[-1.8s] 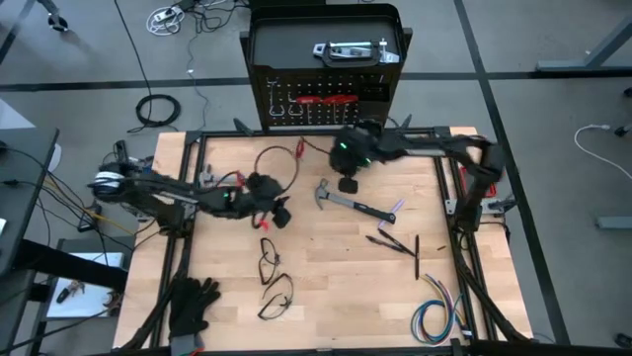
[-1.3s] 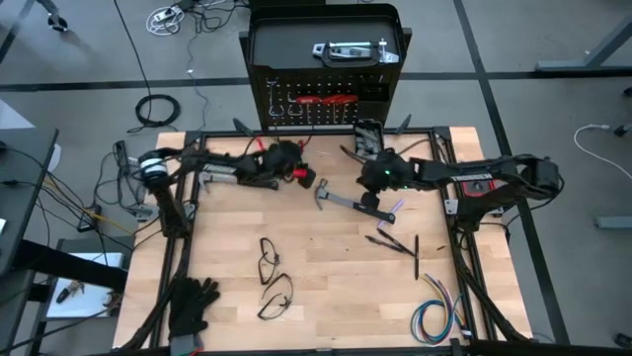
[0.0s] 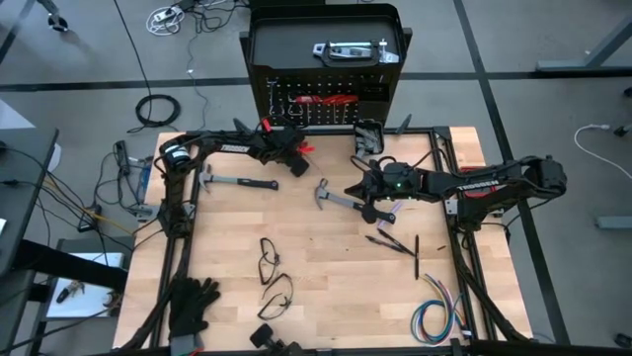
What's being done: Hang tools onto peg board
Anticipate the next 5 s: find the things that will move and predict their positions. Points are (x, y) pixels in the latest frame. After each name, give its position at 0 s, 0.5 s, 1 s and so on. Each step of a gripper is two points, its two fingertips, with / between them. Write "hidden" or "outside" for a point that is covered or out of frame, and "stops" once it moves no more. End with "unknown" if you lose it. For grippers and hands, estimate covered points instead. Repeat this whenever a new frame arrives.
red T-handle hex key: (309, 153) (357, 149) stops
robot's left gripper: (289, 155)/(292, 158) (289, 170)/(289, 170) (304, 167)/(304, 167) (319, 186)/(319, 186) (322, 186)/(322, 186) (320, 187)/(320, 187) (319, 188)/(319, 188) (316, 192)/(316, 192) (316, 192)/(316, 192) (316, 192)/(316, 192) (322, 179)/(324, 183)
robot's right gripper: (345, 192)/(345, 191) (344, 191)/(344, 190) (360, 188)/(360, 187) (383, 175)/(387, 171) (377, 162)/(383, 157) (377, 156)/(380, 153) (379, 162)/(384, 158) (377, 165)/(382, 161) (378, 164)/(379, 164) (375, 188)/(375, 187) (371, 191)/(373, 187)

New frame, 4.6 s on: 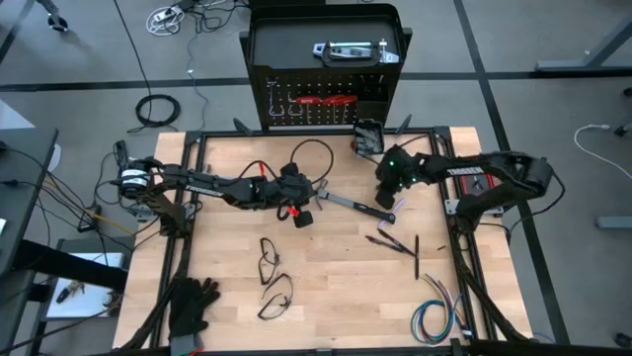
robot's left gripper: (316, 193)/(316, 193) (323, 170)/(326, 177) (317, 145)/(320, 153) (336, 142)/(338, 147) (330, 176)/(331, 180) (322, 176)/(323, 181) (319, 190)/(319, 194) stops
robot's right gripper: (376, 191)/(376, 190) (370, 194)/(372, 190) (368, 201)/(370, 197) (363, 187)/(366, 183) (365, 183)/(368, 180) (369, 168)/(372, 167) (365, 167)/(371, 166) (369, 165)/(380, 163) (368, 162)/(378, 160) (370, 166)/(371, 166) (367, 183)/(367, 183)

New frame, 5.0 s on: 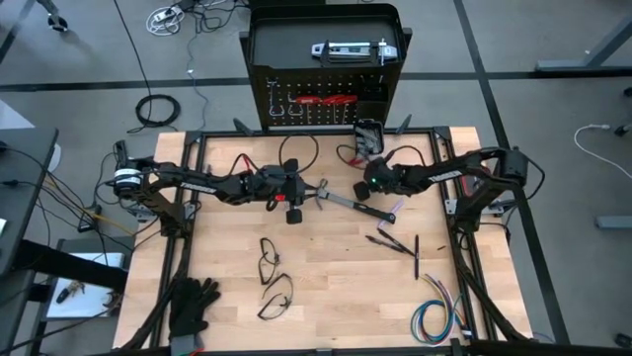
red T-handle hex key: (357, 161) (353, 171) (352, 172) (345, 172) (337, 180) (330, 146) (319, 131) (319, 111) (312, 105) stops
robot's left gripper: (317, 190)/(317, 194) (311, 185)/(311, 189) (306, 186)/(307, 191) (305, 187)/(306, 191) (305, 188)/(306, 192) (304, 184)/(305, 188) (288, 160)/(288, 162) (288, 165)/(288, 166) (288, 168)/(289, 169) stops
robot's right gripper: (367, 183)/(367, 183) (359, 186)/(359, 186) (349, 180)/(355, 178) (348, 182)/(353, 180) (343, 184)/(343, 184) (328, 151)/(328, 151) (318, 134)/(318, 134) (319, 115)/(319, 115) (321, 107)/(321, 107) (321, 108)/(323, 107) (317, 112)/(323, 110)

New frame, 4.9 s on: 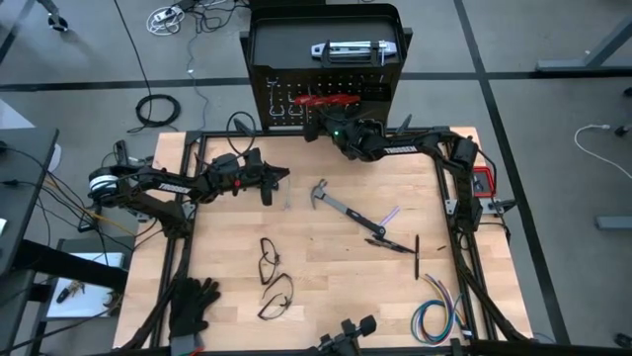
robot's left gripper: (289, 171)/(289, 172) (290, 175)/(290, 176) (289, 176)/(289, 178) (289, 180)/(289, 181) (293, 188)/(293, 189) (293, 192)/(293, 193) (292, 183)/(293, 184) (288, 172)/(289, 173) (287, 173)/(288, 174) (285, 188)/(287, 193) (285, 202)/(286, 209)
robot's right gripper: (318, 111)/(324, 109) (317, 119)/(322, 117) (320, 129)/(325, 126) (340, 177)/(344, 173) (340, 197)/(343, 192) (346, 207)/(348, 204) (338, 210)/(339, 208) (332, 208)/(334, 206) (344, 192)/(345, 190) (338, 199)/(339, 197) (333, 190)/(333, 189)

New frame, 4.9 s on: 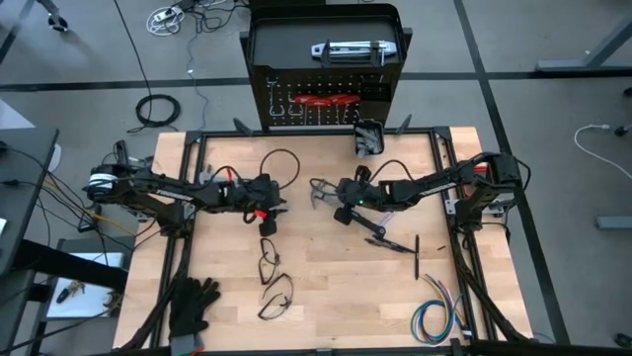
small silver wrench: (287, 193) (287, 193) (288, 193) (290, 197) (296, 203) (300, 198) (304, 194) (308, 190) (312, 187) (314, 182) (314, 178)
robot's left gripper: (286, 203)/(287, 210) (288, 201)/(289, 208) (288, 203)/(289, 209) (292, 204)/(292, 204) (295, 209)/(295, 209) (296, 200)/(296, 200) (300, 196)/(300, 196) (303, 192)/(303, 192) (306, 189)/(306, 189) (304, 196)/(306, 203) (304, 189)/(304, 195)
robot's right gripper: (335, 191)/(336, 189) (332, 194)/(332, 192) (332, 195)/(332, 194) (331, 196)/(332, 194) (330, 200)/(330, 199) (320, 198)/(322, 191) (311, 198)/(314, 185) (311, 189)/(314, 181) (316, 187)/(316, 186) (314, 196)/(314, 196) (309, 196)/(309, 195)

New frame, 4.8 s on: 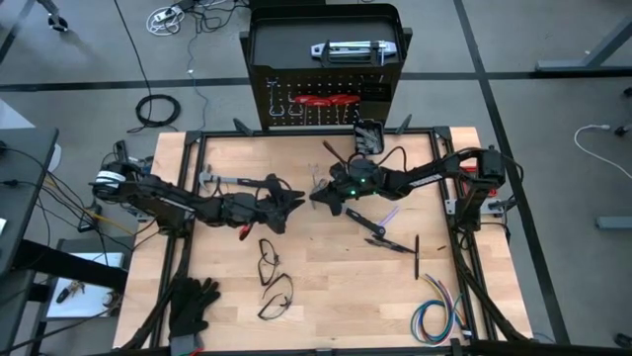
robot's left gripper: (304, 194)/(304, 200) (306, 189)/(306, 195) (314, 188)/(313, 190) (317, 183)/(317, 183) (310, 185)/(310, 186) (316, 182)/(317, 184) (320, 186)/(320, 186) (321, 187)/(321, 187) (307, 190)/(307, 190) (321, 197)/(321, 199) (323, 191)/(322, 195)
robot's right gripper: (310, 197)/(310, 196) (309, 196)/(309, 196) (309, 196)/(309, 196) (309, 196)/(309, 196) (309, 195)/(309, 195) (308, 194)/(308, 194) (308, 195)/(308, 195) (308, 197)/(308, 195) (309, 184)/(309, 184) (308, 172)/(308, 171) (307, 173)/(307, 173)

